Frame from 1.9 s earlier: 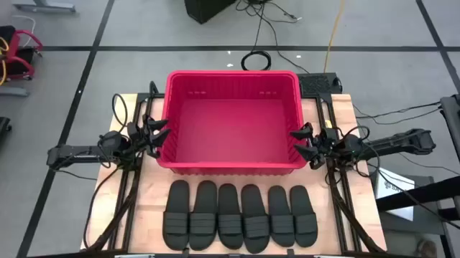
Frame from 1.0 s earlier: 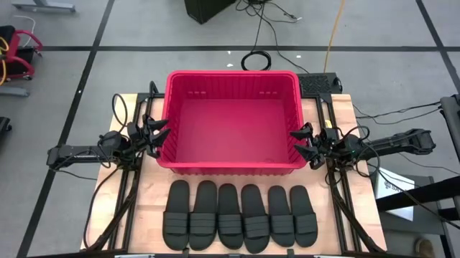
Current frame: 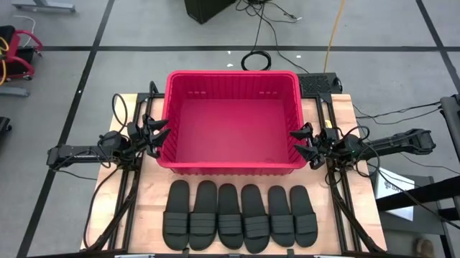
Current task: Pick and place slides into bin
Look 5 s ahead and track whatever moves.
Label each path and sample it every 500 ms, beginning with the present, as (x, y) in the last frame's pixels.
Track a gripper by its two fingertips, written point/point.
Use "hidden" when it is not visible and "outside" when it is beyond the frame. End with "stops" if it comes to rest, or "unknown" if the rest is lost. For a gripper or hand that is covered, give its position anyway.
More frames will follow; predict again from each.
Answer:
robot's right gripper: (293, 146)/(290, 135) (293, 146)/(290, 135) (293, 146)/(290, 135) (293, 146)/(290, 135) (293, 146)/(290, 135) (293, 146)/(290, 135) (293, 146)/(290, 135) (293, 146)/(290, 135) (294, 146)/(290, 135) (292, 149)/(287, 139) (302, 144)/(299, 131)

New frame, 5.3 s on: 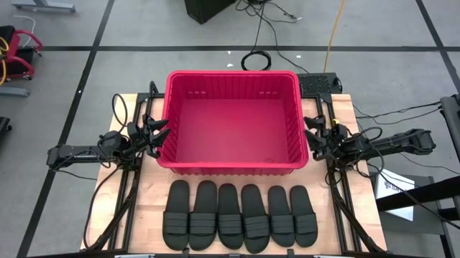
robot's left gripper: (169, 121)/(171, 129) (167, 120)/(168, 128) (168, 120)/(168, 129) (162, 111)/(163, 120) (166, 100)/(166, 110) (175, 103)/(174, 113) (164, 165)/(159, 174) (157, 184)/(150, 195) (169, 201)/(165, 211) (172, 209)/(170, 218) (172, 216)/(171, 224)
robot's right gripper: (305, 132)/(304, 120) (302, 132)/(302, 120) (303, 131)/(300, 121) (299, 131)/(298, 119) (307, 109)/(308, 94) (302, 103)/(300, 92) (259, 128)/(257, 118) (250, 106)/(251, 95) (252, 104)/(253, 93) (250, 112)/(250, 101) (250, 113)/(250, 101)

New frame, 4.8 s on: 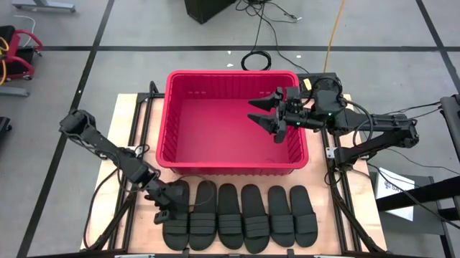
black slide sandal: (177, 215) (175, 216) (175, 217) (170, 221) (172, 216) (174, 211) (174, 189) (173, 163) (183, 133) (184, 114) (187, 128)
robot's left gripper: (176, 212)/(175, 220) (171, 219)/(169, 227) (172, 222)/(171, 222) (166, 227)/(166, 227) (160, 230)/(160, 230) (160, 212)/(160, 212) (153, 185)/(152, 186) (162, 170)/(161, 170) (178, 140)/(177, 140) (181, 122)/(181, 122) (184, 131)/(184, 131)
robot's right gripper: (250, 113)/(250, 101) (250, 112)/(250, 101) (252, 109)/(251, 98) (252, 109)/(251, 98) (252, 106)/(252, 95) (251, 104)/(253, 93) (251, 102)/(253, 92) (248, 103)/(250, 93) stops

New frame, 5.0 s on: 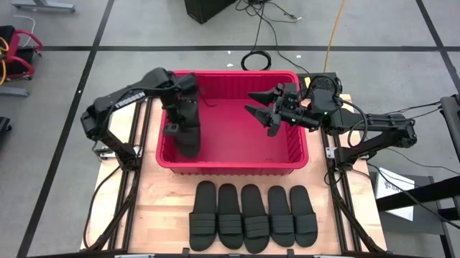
black slide sandal: (187, 128) (185, 138) (185, 142) stops
robot's left gripper: (184, 131)/(184, 131) (178, 143)/(178, 143) (181, 148)/(181, 149) (181, 148)/(181, 149) (181, 147)/(180, 149) (180, 141)/(178, 148) (178, 135)/(177, 143) (184, 122)/(183, 131) (188, 104)/(188, 114) (189, 97)/(190, 108) (190, 127)/(188, 140)
robot's right gripper: (247, 103)/(249, 94) (247, 101)/(250, 92) (247, 102)/(250, 92) (247, 101)/(250, 91) (247, 101)/(250, 91) (247, 101)/(250, 91) (247, 101)/(250, 91) (247, 98)/(250, 89) (249, 95)/(251, 86) stops

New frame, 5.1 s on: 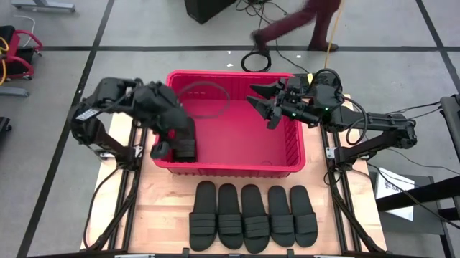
black slide sandal: (203, 216) (203, 216) (203, 216) (203, 216) (203, 216) (203, 216) (203, 216) (202, 218) (199, 216) (195, 211) (189, 203)
robot's left gripper: (189, 135)/(186, 148) (190, 168)/(186, 180) (194, 194)/(189, 205) (196, 202)/(191, 212) (195, 211)/(192, 221) (199, 212)/(196, 222) (199, 219)/(196, 227) (197, 223)/(197, 224) (191, 223)/(191, 223) (188, 214)/(188, 214) (179, 207)/(179, 207)

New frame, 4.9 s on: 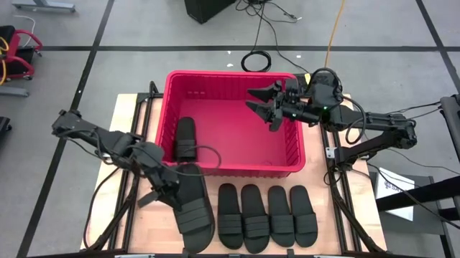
black slide sandal: (193, 209) (172, 178) (177, 152) (177, 141) (179, 128) (181, 116) (182, 107) (181, 110) (181, 112) stops
robot's left gripper: (181, 210)/(181, 210) (164, 183)/(164, 183) (169, 155)/(169, 155) (173, 138)/(173, 138) (173, 120)/(173, 120) (174, 115)/(174, 115) (175, 110)/(175, 110) (173, 114)/(173, 114) (176, 116)/(176, 116) (172, 122)/(172, 123) (173, 114)/(173, 115)

